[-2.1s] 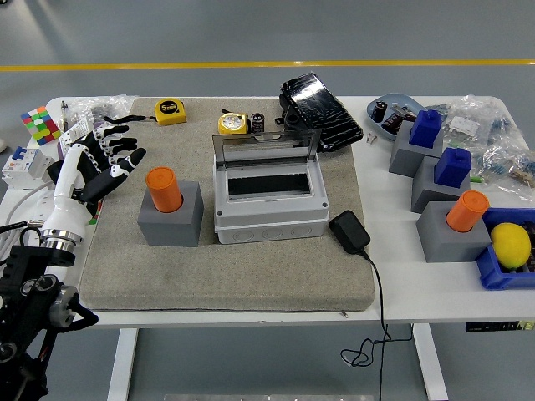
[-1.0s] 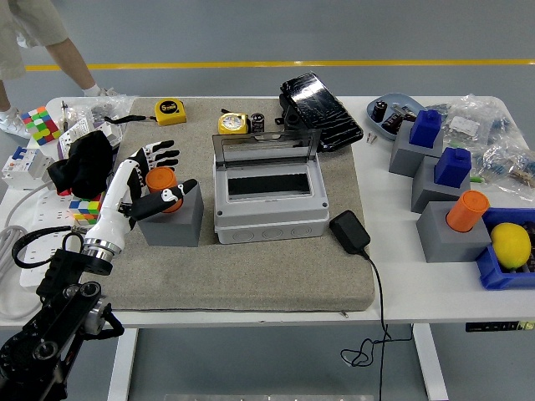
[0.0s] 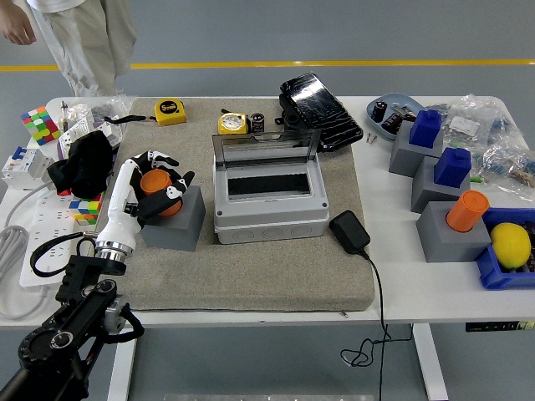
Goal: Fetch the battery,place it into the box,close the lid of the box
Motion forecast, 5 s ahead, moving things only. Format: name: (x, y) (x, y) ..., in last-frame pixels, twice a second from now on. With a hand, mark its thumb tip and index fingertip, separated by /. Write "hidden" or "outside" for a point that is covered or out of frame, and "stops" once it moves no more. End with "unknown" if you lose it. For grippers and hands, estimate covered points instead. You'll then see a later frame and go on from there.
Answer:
orange cylindrical battery: (161, 193) (156, 186) (188, 178) (243, 175) (269, 181) (269, 179) (262, 185) stops
white and black robot hand: (192, 173)/(178, 164) (188, 161)/(172, 166) (221, 168)/(211, 160) (278, 189)/(273, 155) (305, 204)/(303, 157) (307, 202)/(310, 153) (318, 202)/(324, 153) (334, 186)/(331, 126) (303, 187)/(299, 137) (260, 204)/(252, 164) (261, 216)/(253, 179)
human hand on the left: (34, 40)/(28, 43) (112, 58)/(105, 65) (133, 65)/(128, 71) (136, 66)/(136, 73) (146, 53)/(151, 57) (178, 38)/(183, 41) (177, 44)/(180, 48) stops
human hand on the right: outside outside outside (286, 43)/(292, 59) (253, 106)/(259, 127) (254, 129)/(262, 142) (254, 129)/(261, 145) (254, 128)/(261, 149) stops

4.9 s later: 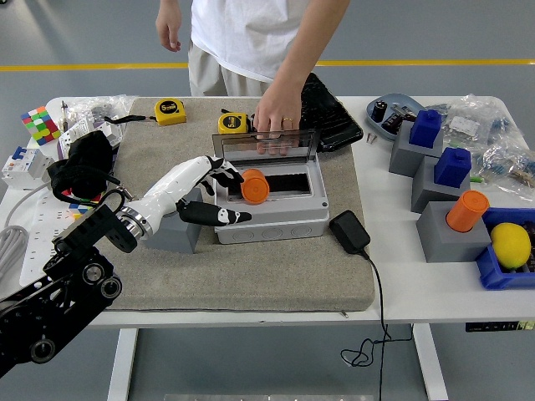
orange cylindrical battery: (255, 186) (274, 184) (270, 189) hidden hidden hidden hidden hidden hidden hidden hidden
transparent box lid: (266, 148) (266, 148) (266, 148) (266, 148) (265, 146) (267, 154) (269, 170) (267, 179) stops
white and black robot hand: (251, 216)/(242, 180) (304, 215)/(296, 178) (299, 179)/(289, 140) (283, 147)/(271, 94) (277, 171)/(269, 124) (287, 185)/(278, 134) (298, 212)/(291, 169) (278, 161)/(268, 119) (163, 116)/(151, 89) (99, 110)/(88, 95) (85, 120)/(74, 108)
human hand on the left: (174, 45)/(178, 50) (176, 44)/(180, 49) (177, 45)/(180, 49) (176, 44)/(180, 48) (176, 45)/(179, 50) (177, 47)/(181, 51) (176, 48)/(181, 53) (125, 33)/(135, 41) outside outside outside
human hand on the right: (256, 129)/(261, 152) (257, 129)/(261, 152) (257, 129)/(262, 152) (257, 129)/(262, 152) (257, 128)/(261, 150) (257, 129)/(262, 149) (257, 128)/(261, 149) (221, 107)/(237, 119) outside outside outside

